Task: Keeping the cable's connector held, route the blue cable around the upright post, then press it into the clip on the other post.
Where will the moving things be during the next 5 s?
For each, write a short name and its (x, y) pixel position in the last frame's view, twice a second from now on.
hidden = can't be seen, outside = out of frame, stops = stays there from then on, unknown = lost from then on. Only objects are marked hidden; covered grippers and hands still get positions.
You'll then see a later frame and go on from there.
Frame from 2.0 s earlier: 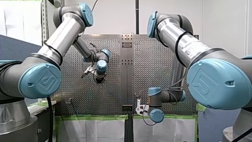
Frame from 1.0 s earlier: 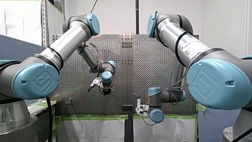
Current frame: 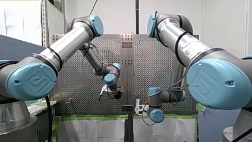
blue cable: (114, 86) (115, 85) (115, 83) (116, 82) (116, 81) (116, 81) (117, 81) (118, 81) stops
robot's left gripper: (121, 97) (127, 102) (130, 103) (131, 103) (129, 101) (129, 101) (131, 101) (132, 99) (130, 103) (129, 102) (131, 99)
robot's right gripper: (148, 106) (147, 106) (147, 107) (147, 106) (147, 107) (148, 106) (150, 106) (154, 103) (156, 101) stops

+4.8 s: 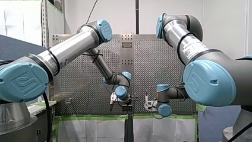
robot's left gripper: (130, 101) (132, 98) (132, 96) (130, 99) (130, 99) (127, 99) stops
robot's right gripper: (157, 102) (157, 101) (158, 100) (158, 100) (158, 103) (159, 102) (160, 100) (160, 98) (162, 96) stops

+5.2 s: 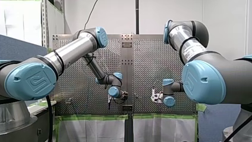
robot's left gripper: (127, 97) (127, 97) (130, 98) (131, 97) (133, 99) (134, 98) (135, 98) (136, 97) (137, 97) (137, 97) (142, 99)

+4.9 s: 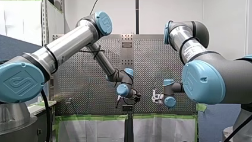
robot's left gripper: (140, 99) (147, 98) (139, 87) (129, 79) (125, 73) (119, 68) (115, 83) (110, 89) stops
robot's right gripper: (163, 96) (164, 96) (164, 96) (164, 97) (166, 98) (167, 97) (167, 91) stops

